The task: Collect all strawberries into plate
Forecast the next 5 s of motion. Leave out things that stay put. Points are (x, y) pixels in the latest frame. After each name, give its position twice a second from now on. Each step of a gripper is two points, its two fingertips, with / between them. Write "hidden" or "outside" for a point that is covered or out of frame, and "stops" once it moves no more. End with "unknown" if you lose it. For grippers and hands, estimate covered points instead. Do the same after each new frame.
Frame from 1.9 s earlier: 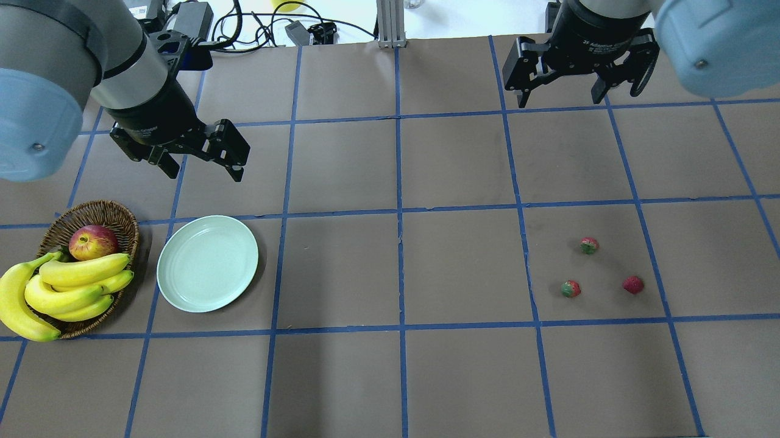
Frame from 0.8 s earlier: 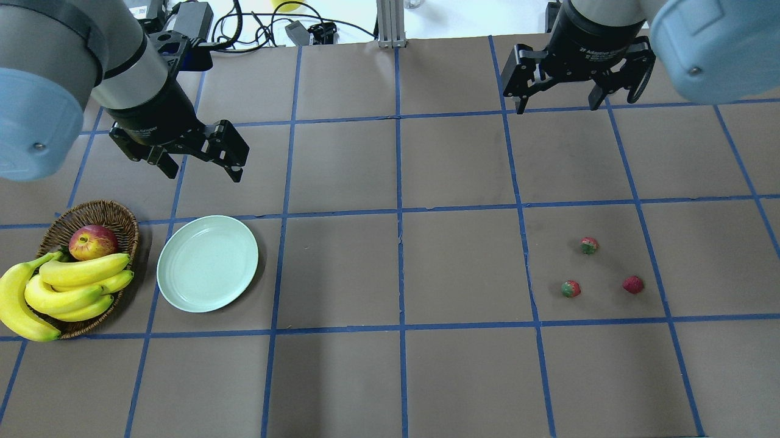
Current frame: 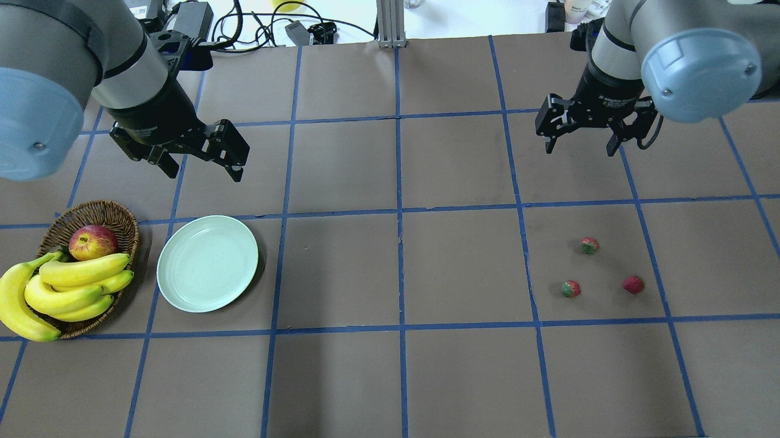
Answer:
red strawberry: (589, 246) (589, 246) (589, 246) (589, 246) (589, 245) (572, 236) (499, 220) (400, 247) hidden hidden (349, 253)
robot's right gripper: (552, 150)/(608, 154) (578, 200)/(627, 205) (560, 234)/(605, 238) (565, 245)/(605, 248) (576, 248)/(596, 249) (566, 229)/(582, 230) (486, 220)/(502, 221) (392, 244)/(407, 248) (336, 245)/(351, 251) (328, 248)/(360, 261) (367, 221)/(412, 231)

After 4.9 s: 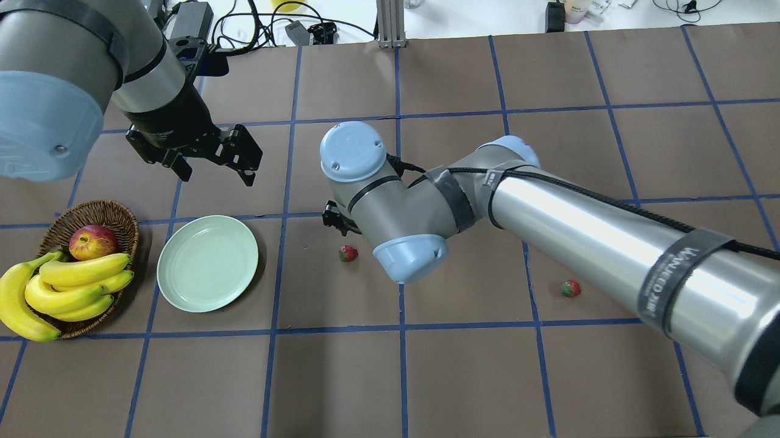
red strawberry: (570, 288) (570, 288) (570, 288) (570, 288) (570, 288) (570, 288) (572, 291) (569, 283) (527, 260) (438, 244) (393, 239)
robot's left gripper: (191, 177)/(250, 181) (192, 177)/(250, 181) (192, 177)/(250, 181) (192, 177)/(250, 181) (192, 177)/(250, 181) (192, 171)/(250, 175) (194, 170)/(251, 172) (179, 189)/(237, 193) (165, 170)/(225, 177) (163, 168)/(223, 174) (174, 167)/(233, 169)
robot's right gripper: (345, 231)/(388, 243) (427, 199)/(476, 205) (516, 210)/(567, 208) (549, 243)/(599, 238) (547, 276)/(593, 273) (548, 283)/(589, 283) (554, 290)/(583, 290) (567, 295)/(586, 295) (523, 262)/(542, 263) (421, 240)/(439, 244) (370, 241)/(390, 248)

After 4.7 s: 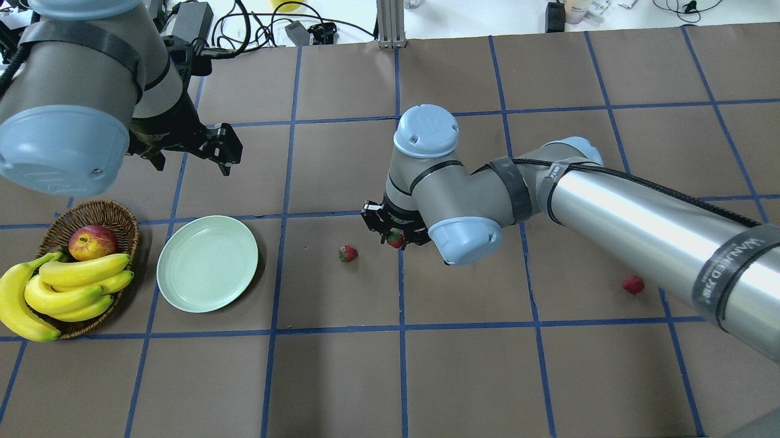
red strawberry: (633, 285) (633, 285) (633, 285) (633, 285) (633, 285) (633, 285) (633, 285) (632, 286) (631, 288) (628, 286) (598, 274)
robot's left gripper: (164, 166)/(224, 170) (183, 169)/(241, 170) (186, 164)/(244, 164) (190, 163)/(247, 163) (199, 167)/(256, 163) (200, 168)/(257, 164) (203, 171)/(259, 167) (204, 178)/(260, 174) (200, 180)/(256, 176) (192, 175)/(249, 170) (191, 179)/(247, 174)
robot's right gripper: (388, 238)/(406, 244) (365, 243)/(392, 254) (365, 236)/(406, 249) (435, 231)/(479, 237) (545, 252)/(591, 255) (610, 260)/(655, 262) (612, 274)/(653, 277) (616, 279)/(640, 281) (618, 285)/(637, 286) (619, 282)/(635, 284) (586, 263)/(603, 265)

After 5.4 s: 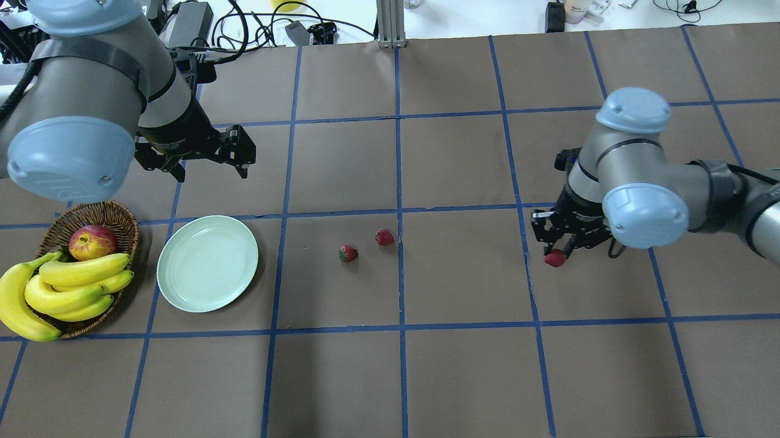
red strawberry: (555, 258) (458, 243) (390, 256) (360, 267) (363, 265) stops
robot's left gripper: (183, 172)/(240, 168) (187, 174)/(243, 170) (190, 182)/(244, 178) (189, 187)/(243, 182) (190, 188)/(244, 183) (198, 191)/(251, 184) (222, 194)/(273, 183) (281, 202)/(326, 188) (318, 230)/(361, 216) (325, 246)/(367, 231) (326, 257)/(364, 243)
robot's right gripper: (510, 244)/(527, 248) (426, 230)/(441, 236) (368, 244)/(381, 252) (354, 258)/(368, 267) (348, 254)/(375, 270) (358, 229)/(389, 243) (424, 184)/(465, 191) (490, 153)/(546, 154) (515, 128)/(587, 130) (513, 117)/(584, 118) (539, 98)/(608, 100)

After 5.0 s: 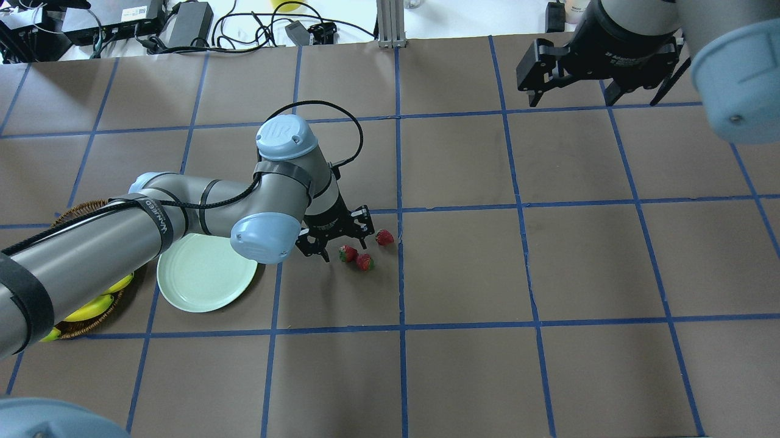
red strawberry: (349, 253) (346, 240) (315, 216) (236, 188) (186, 221) (179, 243) (184, 283) stops
robot's left gripper: (326, 257)/(364, 243) (339, 253)/(353, 249) (326, 211)/(340, 206) (228, 185)/(243, 181) (171, 221)/(187, 218) (163, 231)/(189, 226) (163, 224)/(211, 211) (226, 216)/(271, 198) (293, 226)/(334, 205) (318, 248)/(357, 225) (328, 262)/(367, 240)
robot's right gripper: (539, 98)/(608, 100) (541, 102)/(610, 103) (541, 109)/(611, 109) (529, 117)/(598, 116) (521, 116)/(589, 114) stops

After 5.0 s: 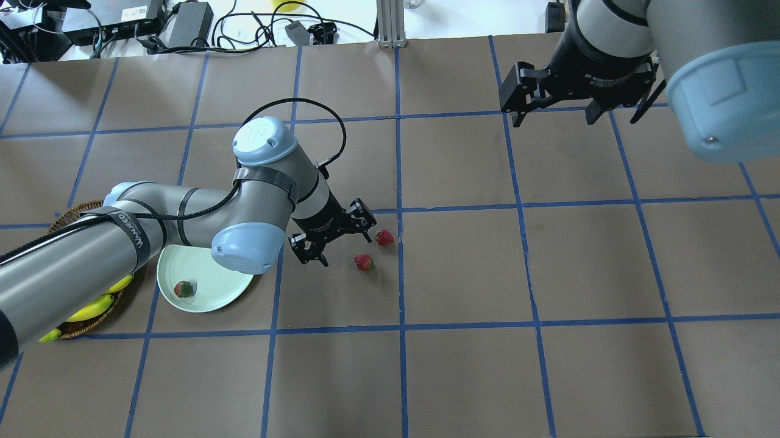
red strawberry: (364, 262) (363, 262) (360, 263) (347, 234) (286, 216) (221, 214) (204, 231) (195, 240) stops
robot's left gripper: (328, 262)/(367, 240) (339, 269)/(374, 247) (351, 267)/(369, 255) (351, 250)/(363, 242) (288, 206)/(301, 200) (201, 215)/(216, 211) (171, 234)/(207, 226) (218, 218)/(261, 198) (291, 214)/(329, 186) (343, 232)/(376, 200) (362, 242)/(392, 212)

